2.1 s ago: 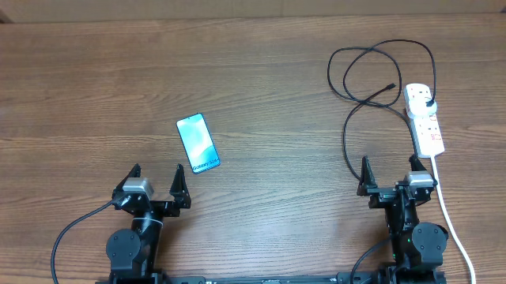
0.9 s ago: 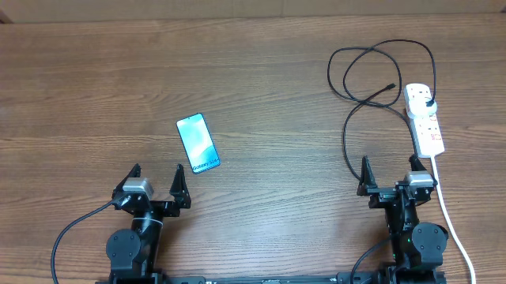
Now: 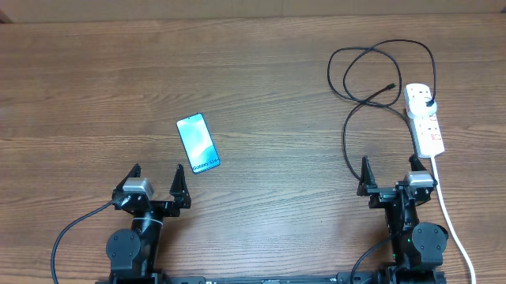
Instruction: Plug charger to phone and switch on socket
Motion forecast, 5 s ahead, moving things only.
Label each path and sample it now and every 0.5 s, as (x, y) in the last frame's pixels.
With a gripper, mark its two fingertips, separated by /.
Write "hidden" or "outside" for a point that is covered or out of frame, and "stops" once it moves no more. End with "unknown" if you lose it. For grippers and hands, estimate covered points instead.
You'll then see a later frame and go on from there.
robot's left gripper: (139, 167)/(179, 166) (137, 167)/(177, 166) (162, 173)/(197, 178) (146, 173)/(186, 177) (139, 144)/(182, 141) (164, 165)/(203, 151) (175, 152)/(209, 136) (183, 154)/(215, 139) stops

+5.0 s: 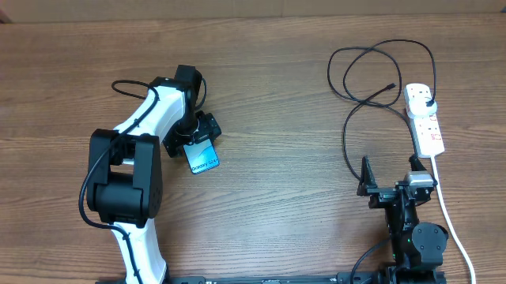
Galaxy phone with blue screen: (198, 144) (197, 145) (200, 146) (202, 148) (204, 140) (206, 139) (205, 146) (208, 152) (223, 157) (240, 160) (259, 160)
robot's left gripper: (182, 154)/(212, 139) (186, 152)/(210, 140) (203, 160)/(226, 147) (191, 154)/(216, 145) (190, 145)/(223, 136) (192, 146)/(221, 140) (193, 153)/(220, 147) (197, 158)/(223, 152) (214, 164)/(239, 155) (233, 167)/(256, 156) (255, 169)/(271, 149)

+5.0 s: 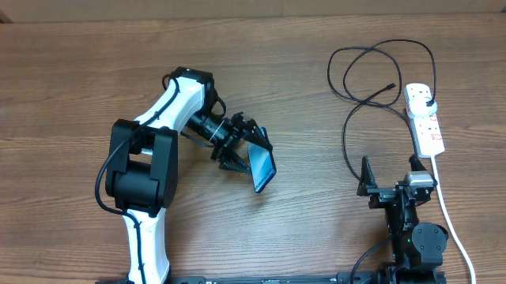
Galaxy phone with blue screen: (259, 160) (263, 159) (265, 157) (266, 155) stops
robot's left gripper: (255, 169)/(271, 149) (258, 169)/(274, 145) (260, 167)/(274, 143) (262, 165)/(275, 141) stops
robot's right gripper: (366, 159)/(411, 156) (366, 159)/(411, 156) (366, 159)/(411, 156) (366, 159)/(411, 156) (350, 163)/(389, 155) (339, 172)/(358, 162) (348, 163)/(371, 164) (277, 181)/(310, 181) (251, 176)/(291, 174) (253, 160)/(281, 160) (266, 158)/(270, 158)

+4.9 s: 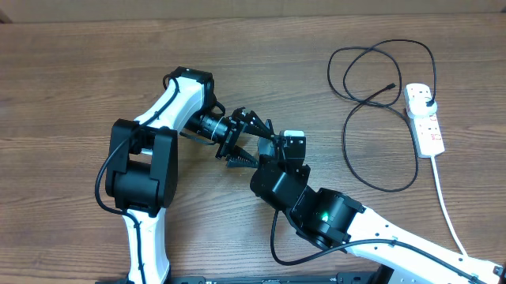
Galaxy phone with blue screen: (267, 153) (265, 153) (345, 155) (319, 153) (283, 153) (250, 155) (249, 158) (248, 162) (245, 161) stops
robot's left gripper: (264, 162)/(276, 138) (262, 164)/(277, 132) (217, 129)/(232, 108) (163, 172)/(200, 185) (208, 179)/(217, 154) (231, 174)/(230, 139) (242, 161)/(242, 137) (241, 153)/(241, 143) (238, 151)/(238, 151) (239, 156)/(239, 156) (244, 155)/(244, 154)
robot's right gripper: (263, 158)/(270, 158) (268, 158)/(269, 158) (346, 163)/(346, 163) (315, 156)/(315, 156) (298, 149)/(298, 149) (254, 159)/(254, 159) (249, 165)/(249, 165) (244, 160)/(244, 160) (245, 158)/(251, 174) (322, 114)/(341, 131) (370, 69)/(387, 83)

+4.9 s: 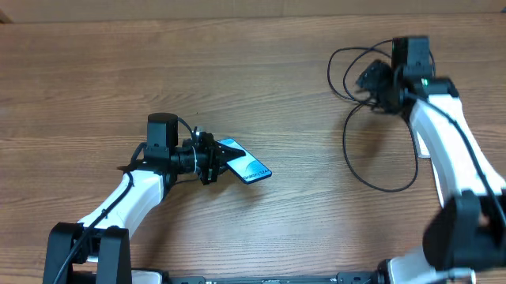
Galaxy phone with blue screen: (242, 161) (242, 161) (243, 162) (243, 162) (233, 147) (235, 132) (240, 119) (245, 106) (245, 107) (241, 108) (239, 108)
black charger cable: (379, 105) (379, 104) (379, 104) (379, 104) (380, 103) (374, 109) (366, 116) (358, 124) (355, 126) stops
robot's left gripper: (244, 155)/(244, 154) (245, 155)/(245, 155) (245, 155)/(245, 155) (245, 155)/(245, 155) (243, 139)/(243, 139) (229, 106)/(229, 106) (258, 104)/(258, 103) (252, 97)/(252, 96) (253, 99)/(253, 98) (252, 101)/(252, 100) (247, 98)/(247, 98)
robot's right gripper: (364, 75)/(384, 90) (369, 81)/(385, 92) (372, 91)/(383, 99) (372, 95)/(374, 96) (368, 66)/(369, 66) (314, 143)/(314, 143) (283, 175)/(283, 175) (272, 169)/(272, 169) (263, 174)/(263, 174) stops

